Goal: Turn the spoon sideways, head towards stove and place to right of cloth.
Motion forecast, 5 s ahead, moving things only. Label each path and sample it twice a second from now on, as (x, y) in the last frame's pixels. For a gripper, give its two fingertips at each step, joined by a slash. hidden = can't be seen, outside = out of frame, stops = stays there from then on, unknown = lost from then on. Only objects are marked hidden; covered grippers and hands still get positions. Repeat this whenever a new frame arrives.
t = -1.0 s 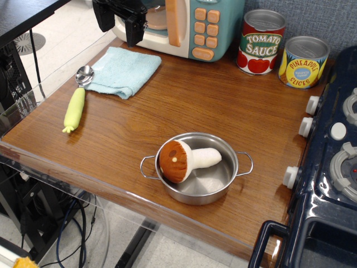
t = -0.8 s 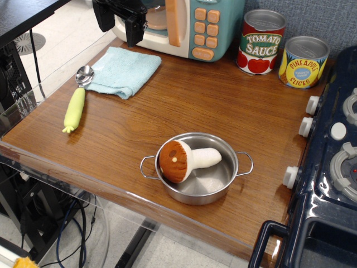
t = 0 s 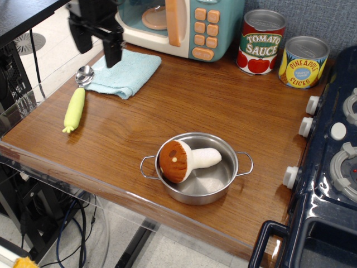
green-handled spoon: (78, 99) (78, 99) (78, 99) (78, 99) (77, 99) (74, 95) (61, 71) (98, 51) (136, 60) (169, 74) (191, 79)
black robot gripper: (84, 51)/(112, 65) (61, 68)/(92, 83) (46, 87)/(81, 99) (56, 104)/(85, 111) (61, 108)/(83, 112) (61, 104)/(78, 107) (45, 82)/(63, 84) (76, 61)/(89, 69) (108, 65)/(113, 76) (145, 72)/(141, 85) (171, 76)/(167, 89)

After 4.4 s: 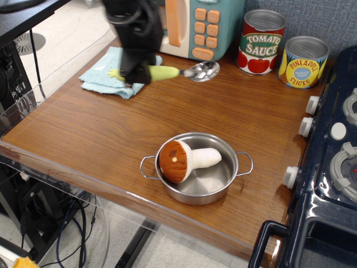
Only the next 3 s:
green-handled spoon: (165, 73) (187, 78) (209, 83) (231, 89) (236, 90) stops
black robot gripper: (139, 71)/(136, 84) (166, 75)/(162, 88) (192, 79)/(188, 92) (219, 83)/(214, 96) (222, 75)/(215, 90) (219, 63)/(209, 82) (216, 51)/(204, 73)

